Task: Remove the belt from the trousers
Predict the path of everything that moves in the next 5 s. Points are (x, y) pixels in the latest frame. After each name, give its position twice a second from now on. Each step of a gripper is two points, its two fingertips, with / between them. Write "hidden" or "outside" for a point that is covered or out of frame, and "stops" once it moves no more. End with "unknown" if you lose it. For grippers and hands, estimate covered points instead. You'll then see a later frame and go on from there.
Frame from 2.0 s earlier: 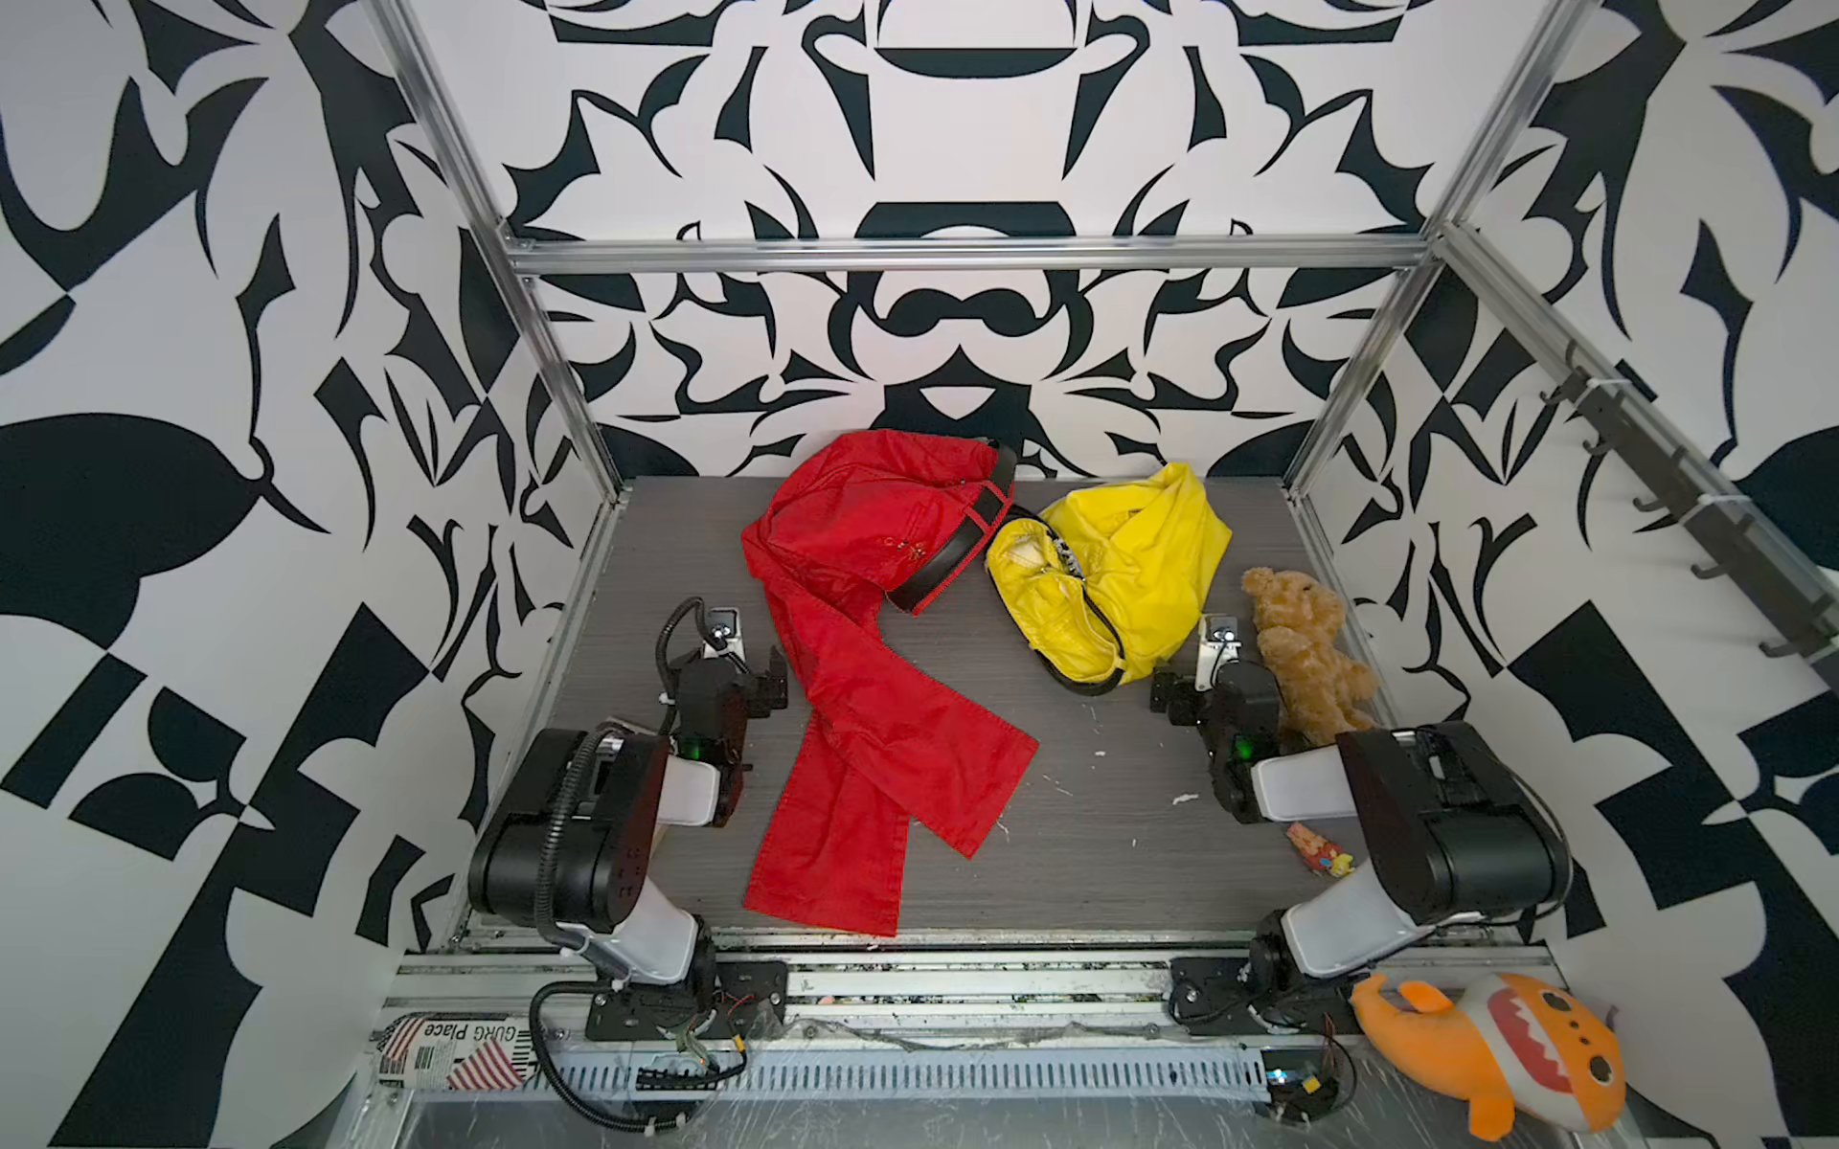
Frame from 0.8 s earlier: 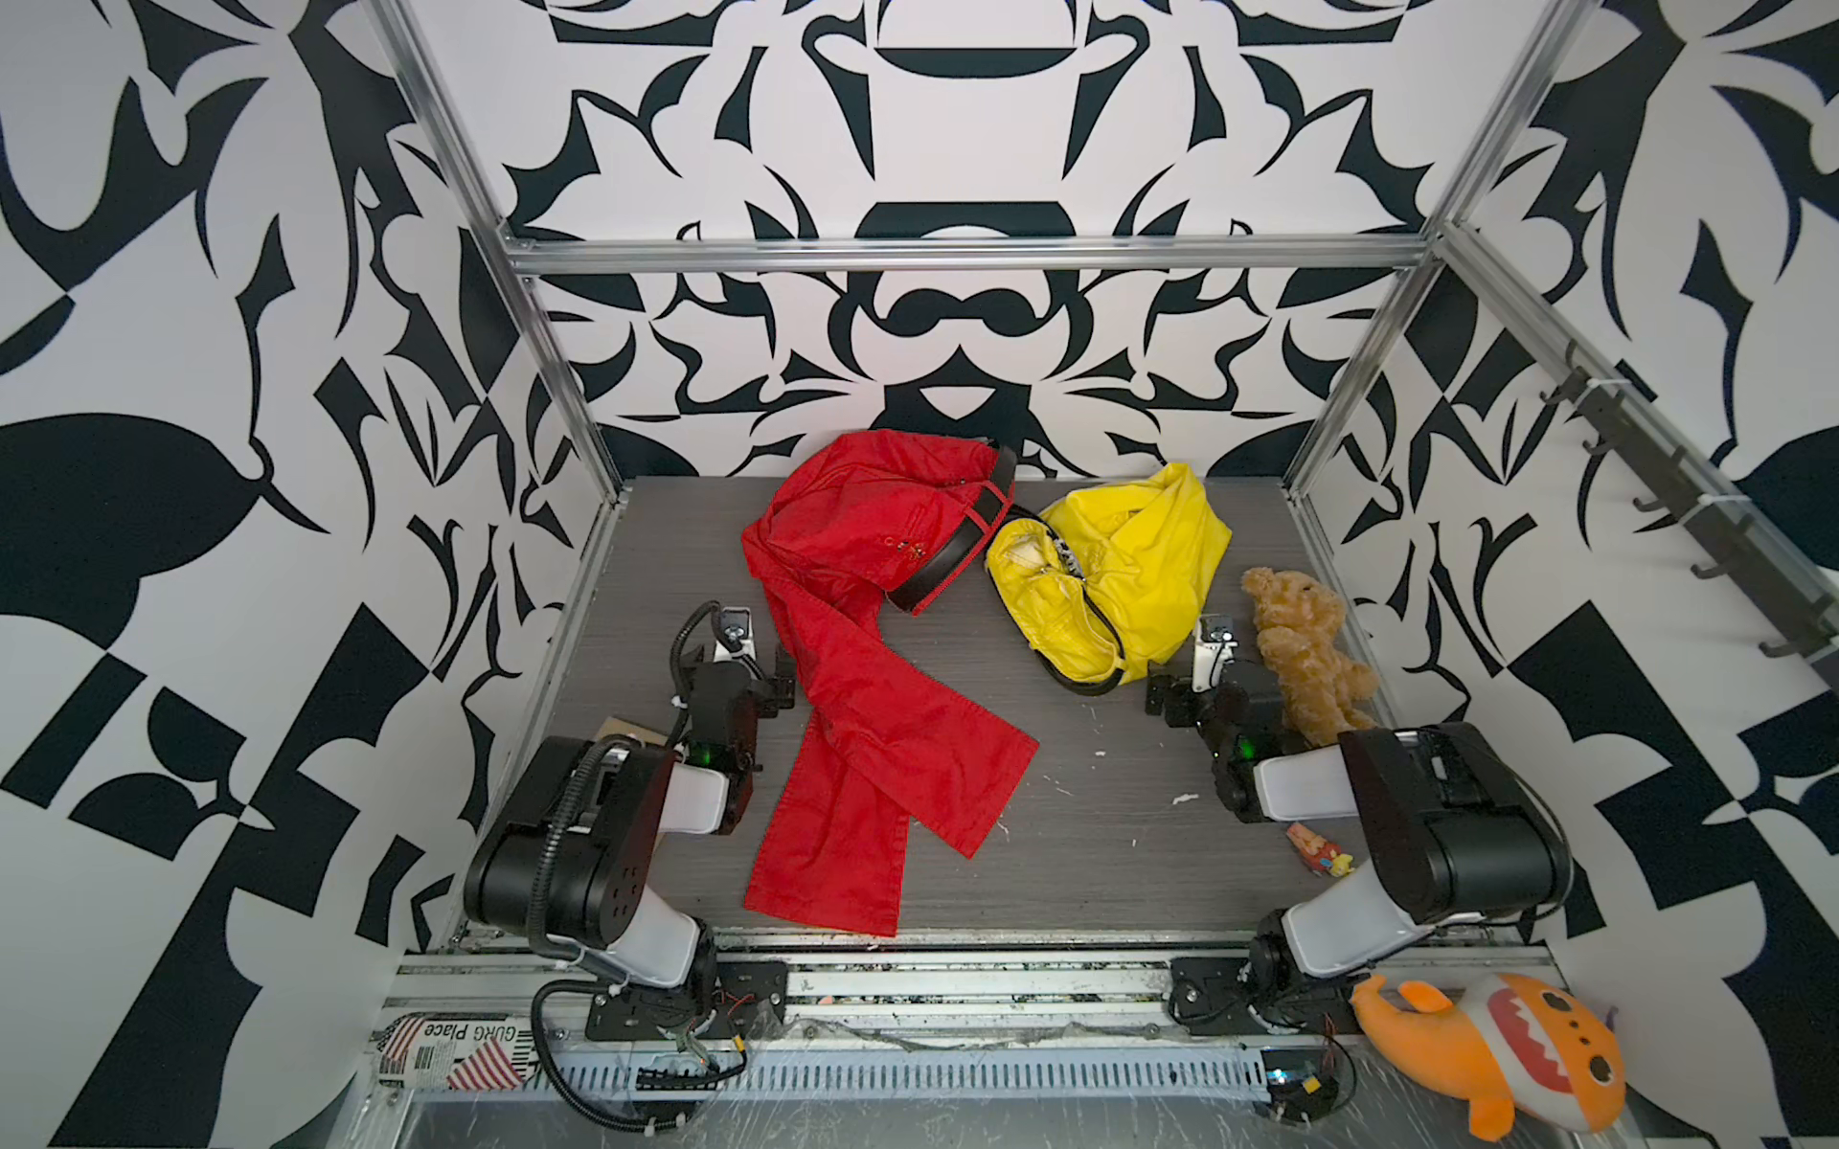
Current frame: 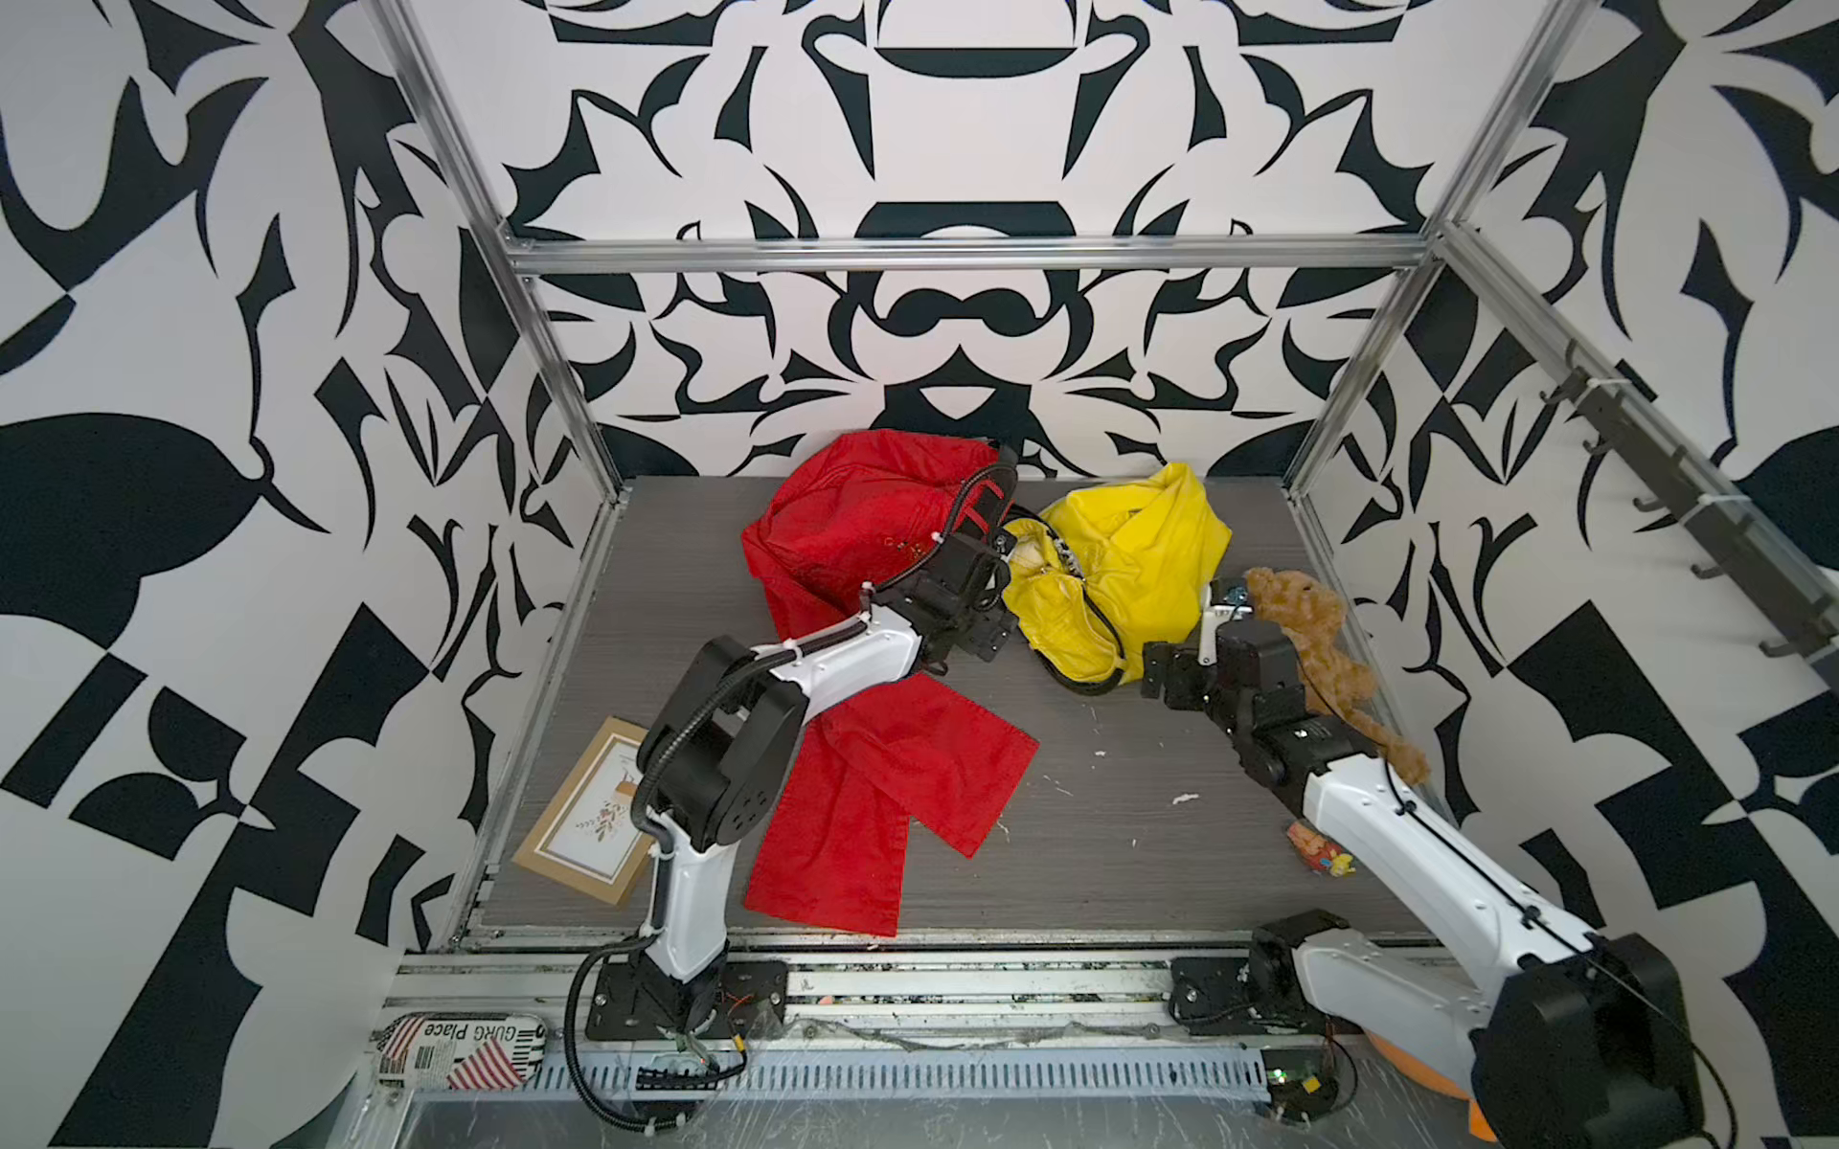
red trousers: (874, 666) (874, 666) (874, 666) (874, 666) (871, 678) (876, 707) (906, 680) (918, 738) stops
black leather belt: (960, 537) (960, 534) (960, 531) (960, 531) (957, 529) (951, 626) (1000, 637) (1023, 728) (1028, 736) (1034, 727) (1073, 679)
left gripper: (1011, 618)/(991, 638) (1021, 549)/(1002, 562) (990, 526)/(976, 537) (997, 529)/(986, 534) (954, 506)/(945, 514) (925, 520)/(919, 529) (906, 471)/(901, 483) (991, 549)/(982, 558) (1003, 558)/(994, 566) (1000, 554)/(991, 563) (935, 521)/(927, 551)
right gripper: (1146, 649)/(1144, 684) (1133, 660)/(1130, 697) (1123, 654)/(1121, 691) (1123, 649)/(1121, 687) (1043, 641)/(1043, 675) (986, 597)/(988, 615) (1080, 541)/(1080, 558) (1126, 648)/(1126, 680) (1010, 713)/(1023, 748) (951, 724)/(965, 744) (1009, 669)/(1020, 684)

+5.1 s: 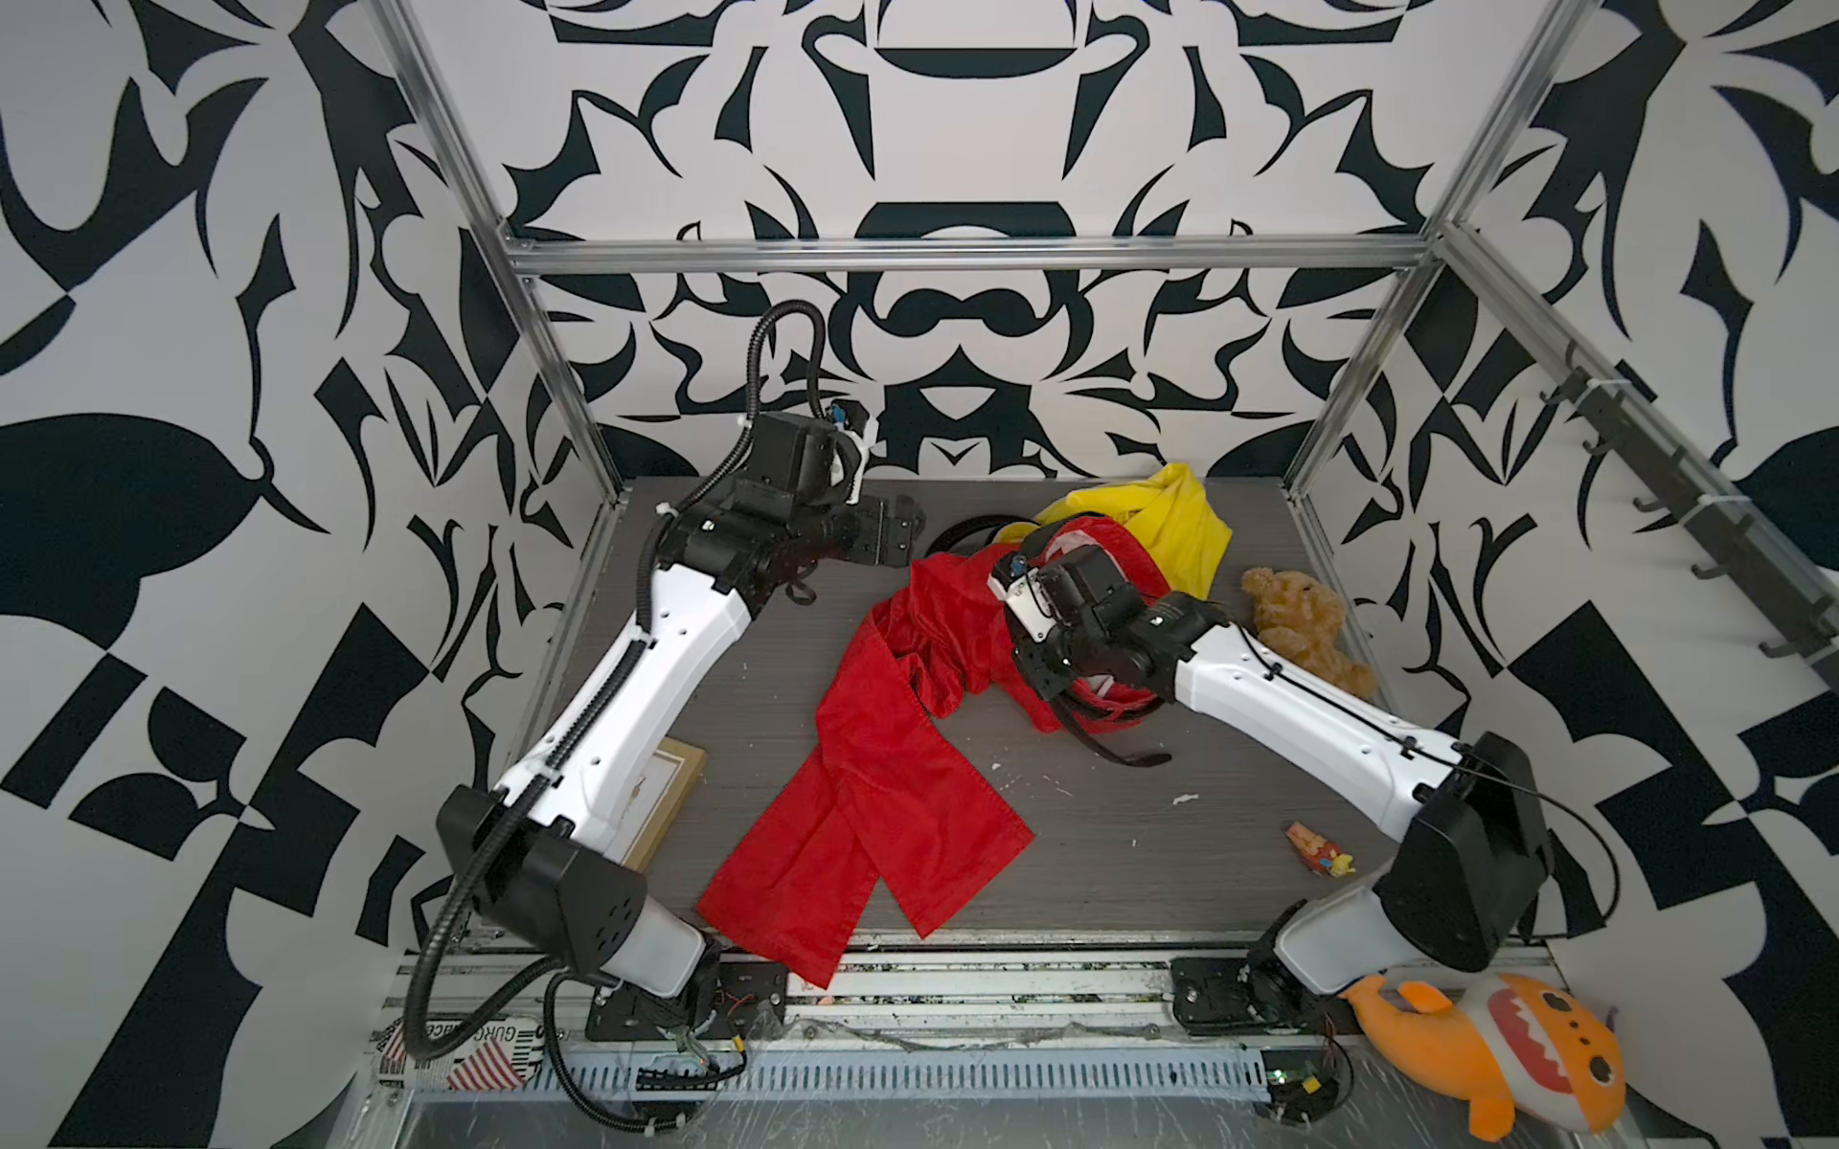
red trousers: (925, 735) (940, 710) (968, 636) (930, 665) (914, 675) (908, 675) stops
black leather belt: (1080, 669) (1086, 663) (1082, 677) (1066, 746) (1066, 755) (1052, 773) (1049, 770) (1065, 729) (1058, 729) stops
left gripper: (922, 514)/(914, 549) (895, 664)/(887, 691) (869, 539)/(863, 555) (898, 572)/(890, 606) (963, 704)/(942, 732) (963, 695)/(948, 715) (957, 689)/(948, 701) (953, 714)/(944, 728) (954, 705)/(945, 719) stops
right gripper: (1020, 658)/(1031, 672) (1019, 614)/(1030, 628) (1015, 604)/(1026, 618) (1016, 677)/(1027, 691) (1011, 687)/(1020, 701) (1026, 678)/(1034, 692) (1014, 781)/(1034, 813) (1029, 722)/(1045, 751) (1049, 700)/(1065, 729) (992, 714)/(1007, 738) (964, 722)/(977, 740)

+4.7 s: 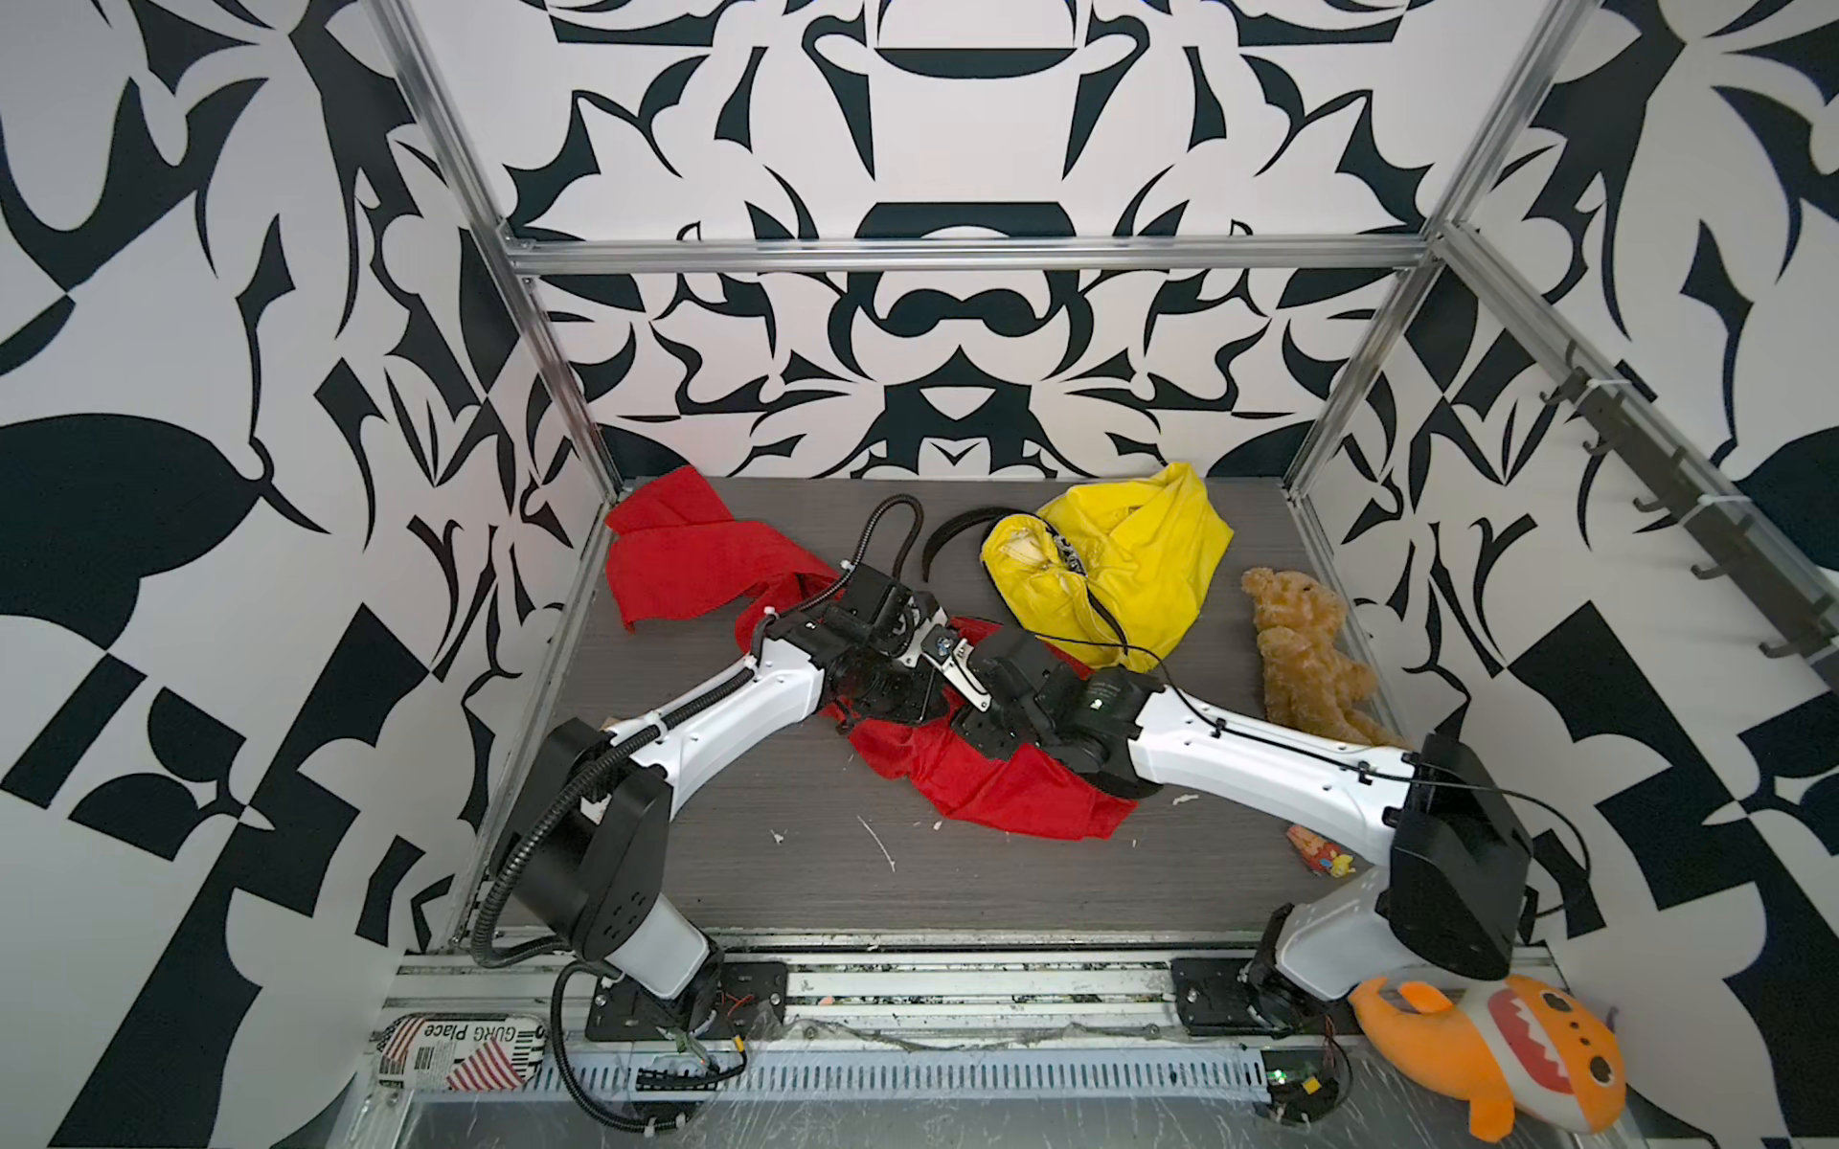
black leather belt: (1049, 732) (1039, 728) (1035, 727) (1041, 720) (1057, 716) (1060, 711) (1064, 705) (1068, 699) (1066, 698) (1056, 698) (1046, 698)
left gripper: (945, 701)/(937, 715) (943, 703)/(932, 718) (938, 697)/(929, 711) (964, 665)/(958, 691) (985, 678)/(968, 707) (968, 670)/(955, 692) (983, 668)/(967, 692) (1009, 669)/(987, 699) (1006, 659)/(984, 688) (973, 684)/(957, 705) (942, 707)/(931, 721)
right gripper: (960, 721)/(974, 741) (967, 723)/(979, 739) (982, 728)/(994, 743) (1016, 730)/(1027, 744) (1041, 720)/(1053, 735) (1062, 727)/(1073, 742) (1055, 710)/(1065, 723) (1040, 686)/(1049, 697) (1035, 685)/(1043, 697) (1026, 692)/(1034, 703) (1020, 698)/(1029, 710)

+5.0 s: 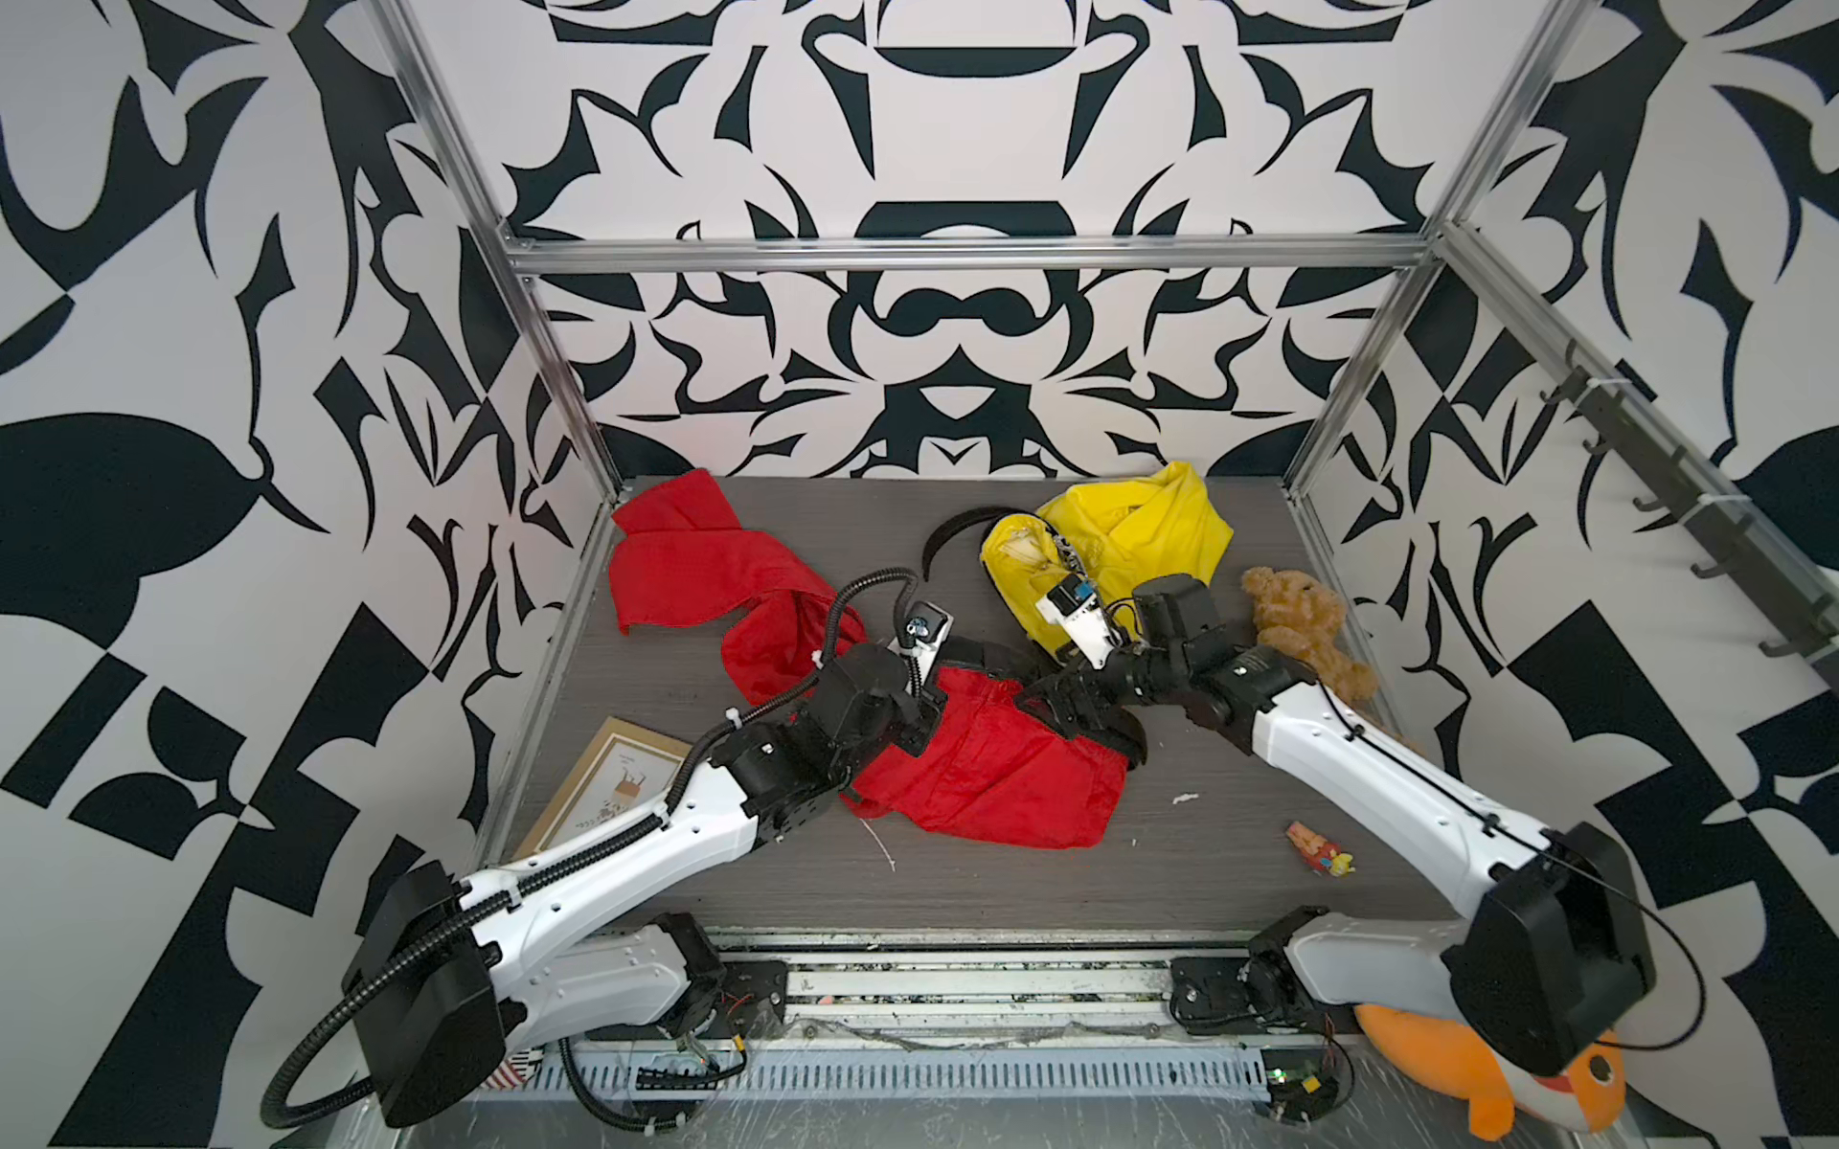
black leather belt: (1046, 698) (1048, 709) (1050, 719) (1052, 727) (1046, 713) (1047, 707) (1047, 693) (993, 666) (927, 646) (984, 661) (1015, 670)
left gripper: (942, 707)/(931, 721) (945, 706)/(934, 720) (947, 705)/(937, 719) (947, 702)/(938, 716) (940, 686)/(931, 702) (970, 681)/(959, 697) (974, 666)/(964, 681) (915, 655)/(906, 667) (841, 649)/(832, 661) (899, 637)/(893, 669) (990, 706)/(975, 739)
right gripper: (1020, 698)/(1029, 710) (1004, 696)/(1014, 708) (988, 694)/(999, 707) (979, 696)/(990, 708) (1001, 694)/(1011, 706) (1011, 694)/(1020, 704) (1018, 685)/(1027, 695) (1014, 677)/(1022, 689) (1016, 678)/(1021, 691) (1049, 667)/(1055, 678) (1038, 641)/(1047, 652)

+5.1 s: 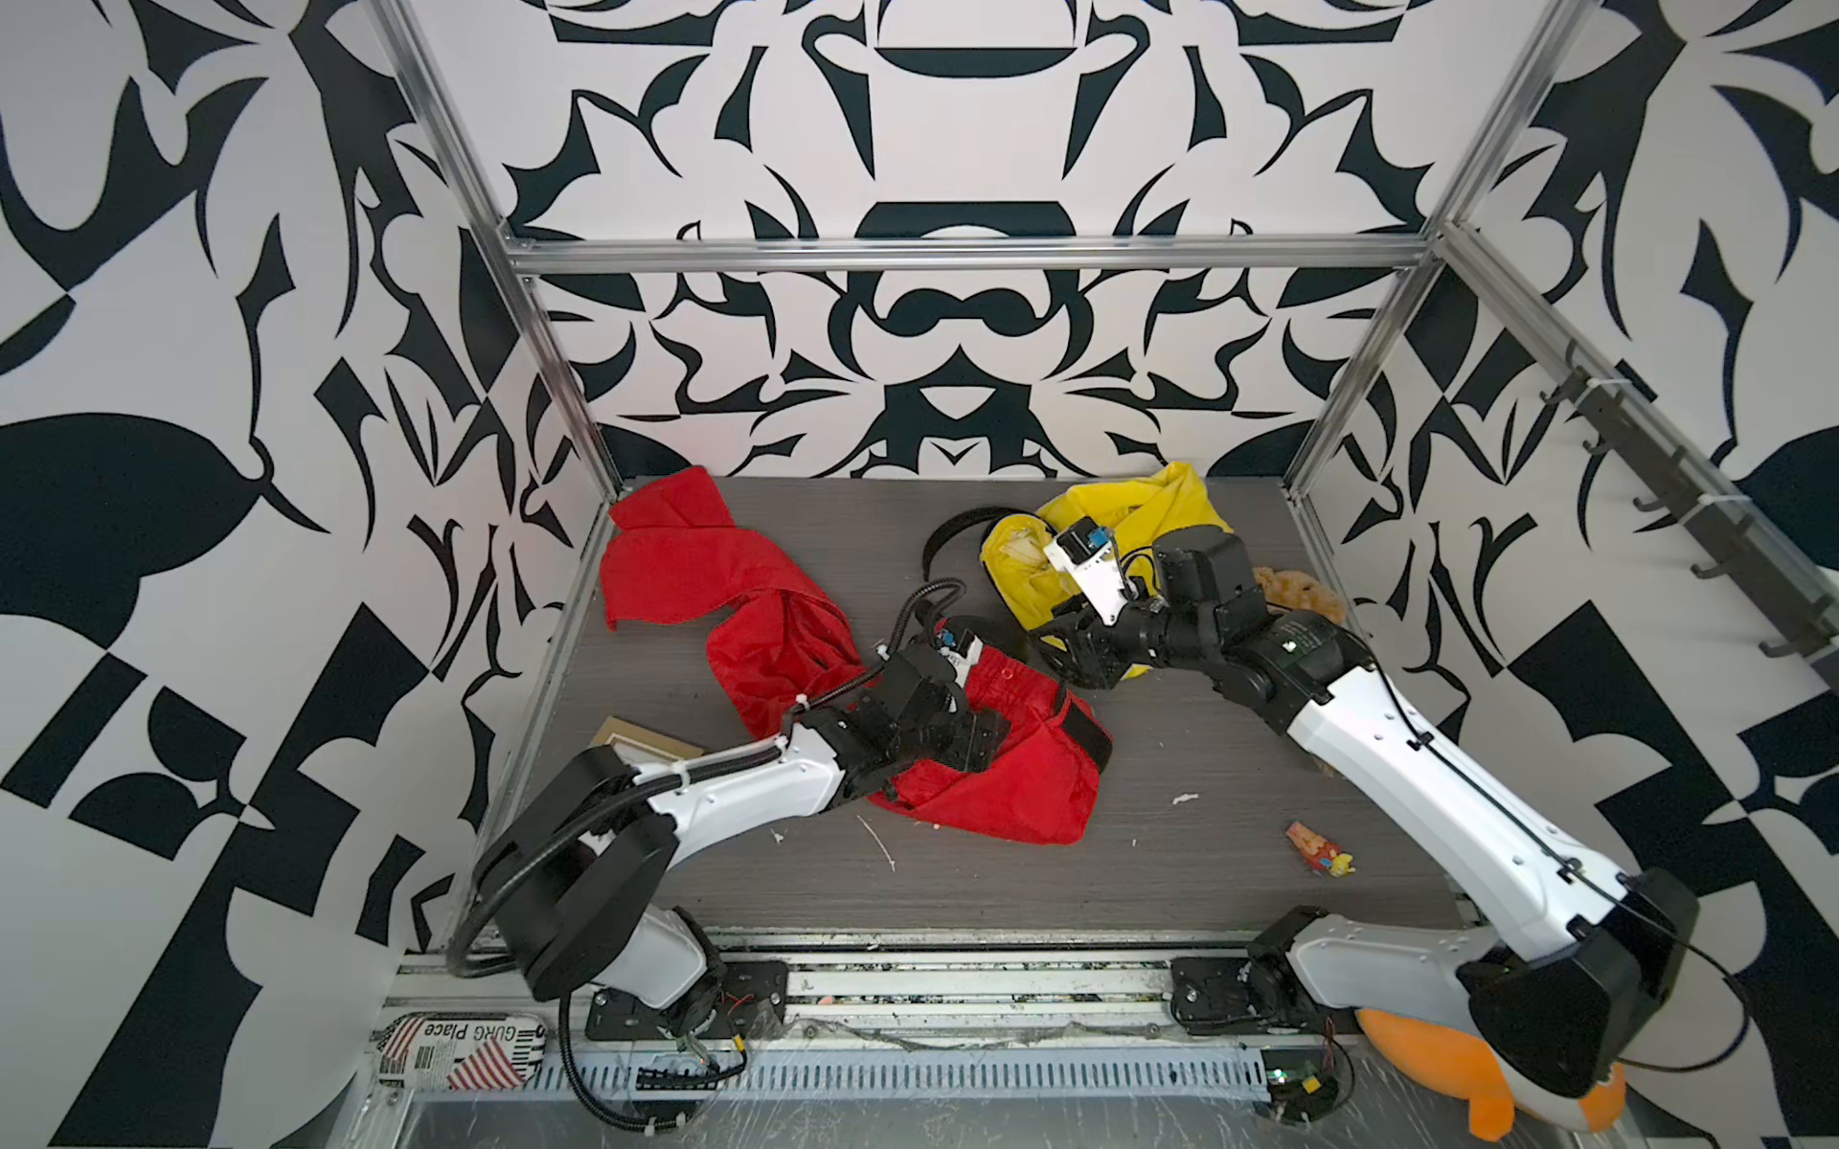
red trousers: (865, 675) (867, 665) (865, 664) (863, 666) (839, 678) (815, 690) (809, 696) (806, 696) (846, 680) (891, 661) (899, 664)
black leather belt: (1020, 672) (1032, 665) (1032, 664) (1029, 673) (999, 692) (967, 712) (960, 721) (951, 720) (982, 711) (1032, 705) (1038, 714)
left gripper: (1009, 724)/(991, 755) (1033, 719)/(1015, 751) (1035, 700)/(1016, 741) (1041, 688)/(1024, 722) (997, 685)/(986, 724) (937, 667)/(942, 733) (914, 652)/(931, 752) (916, 656)/(926, 756) (906, 658)/(919, 743) (912, 657)/(928, 710) (917, 645)/(914, 712)
right gripper: (1034, 635)/(1043, 646) (1032, 585)/(1041, 596) (1009, 570)/(1017, 584) (978, 580)/(988, 597) (1010, 599)/(1032, 632) (1039, 649)/(1066, 692) (983, 728)/(999, 759) (957, 732)/(967, 756) (1047, 701)/(1050, 714) (1120, 714)/(1122, 725) (1116, 729)/(1119, 740)

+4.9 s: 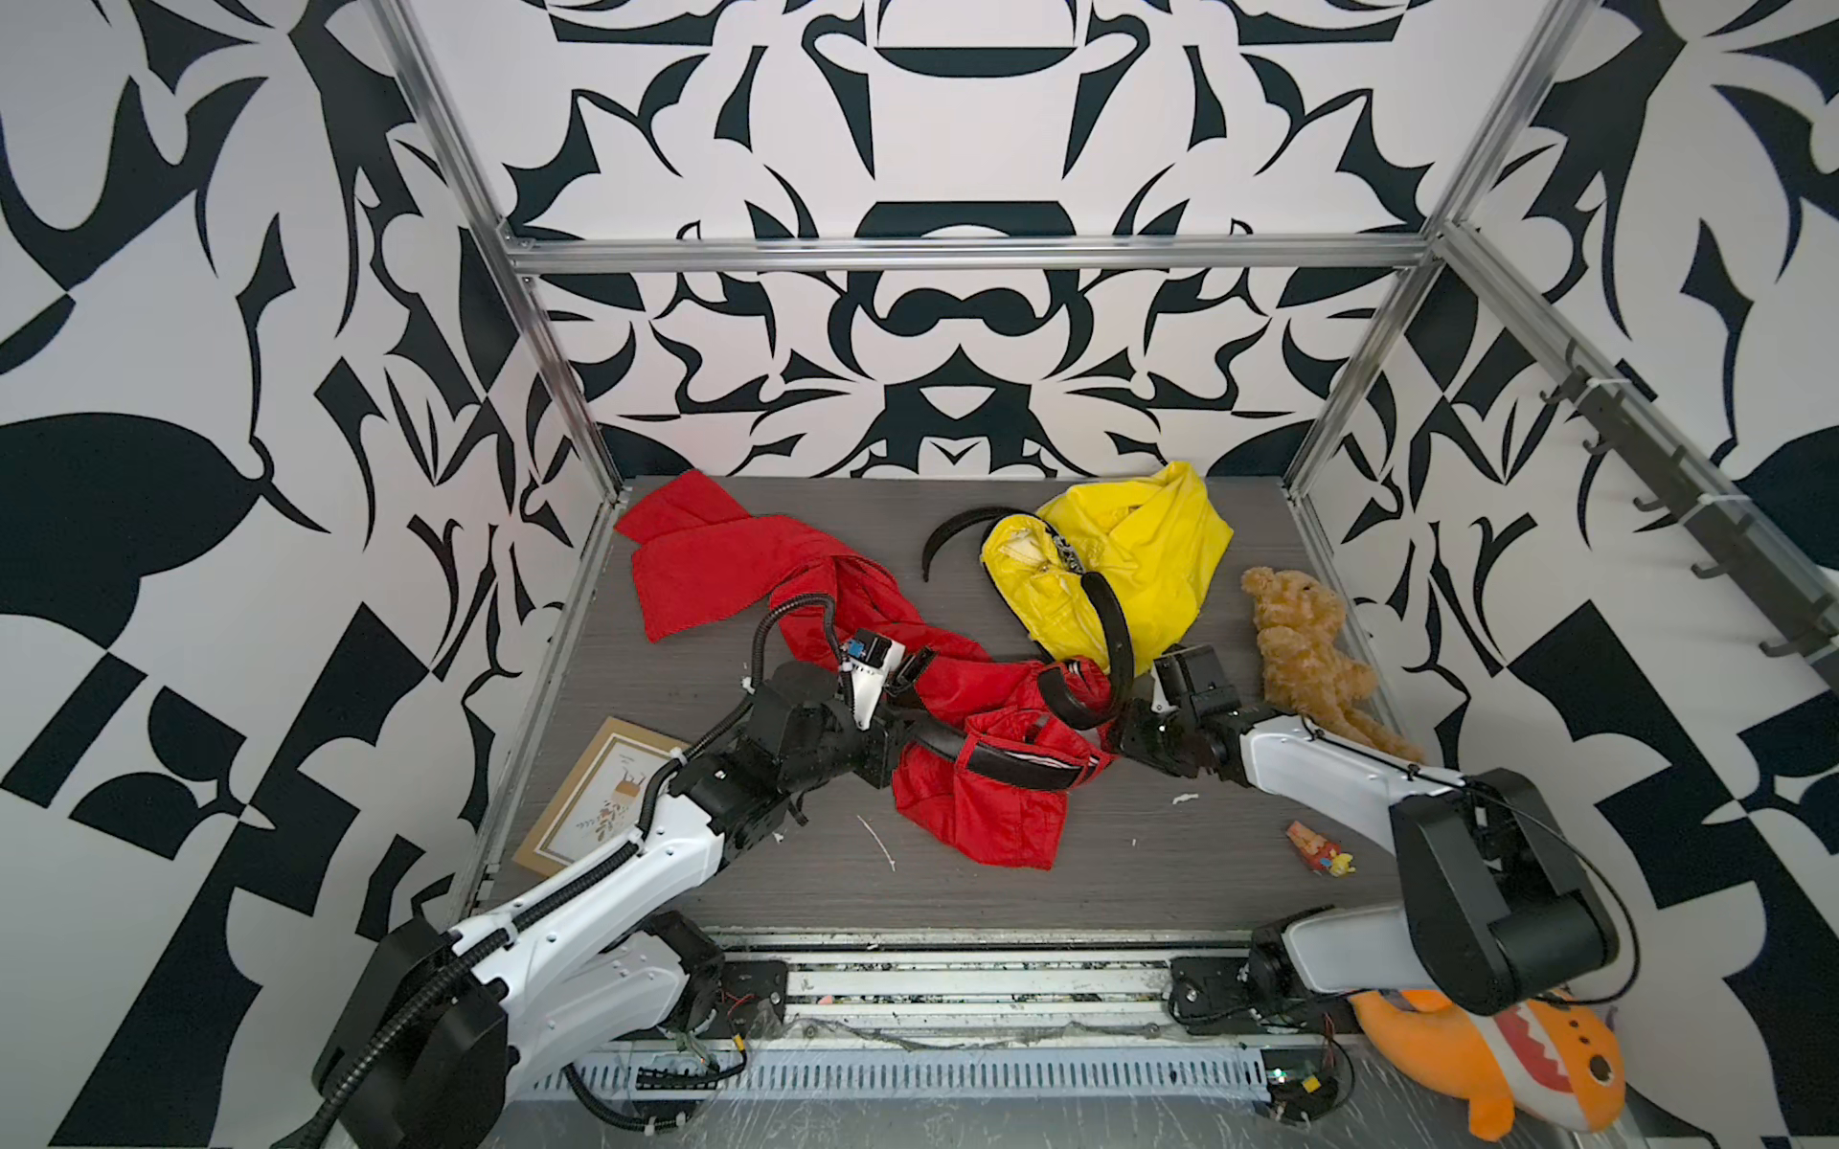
red trousers: (894, 666) (919, 655) (945, 650) (968, 662) (968, 668) (966, 669) (965, 669) (965, 672) (965, 675) (960, 672) (947, 666)
black leather belt: (1040, 718) (1030, 700) (1026, 694) (1032, 721) (1042, 741) (1041, 746) (1040, 747) (1044, 759) (1049, 772) (1039, 763) (1020, 742)
left gripper: (928, 652)/(925, 721) (872, 616)/(871, 676) (820, 584)/(823, 648) (790, 576)/(803, 672) (850, 647)/(851, 692) (994, 730)/(975, 766) (1044, 747)/(1021, 778) (1052, 770)/(1031, 796) (1049, 798)/(1032, 821) (1023, 791)/(1007, 814) (978, 777)/(964, 800)
right gripper: (1106, 732)/(1109, 744) (1156, 713)/(1159, 724) (1198, 704)/(1201, 715) (1215, 722)/(1218, 734) (1215, 724)/(1218, 735) (1215, 724)/(1218, 735) (1215, 724)/(1218, 735) (1215, 724)/(1218, 735) (1215, 724)/(1218, 735) (1200, 724)/(1203, 735) (1175, 708)/(1178, 720)

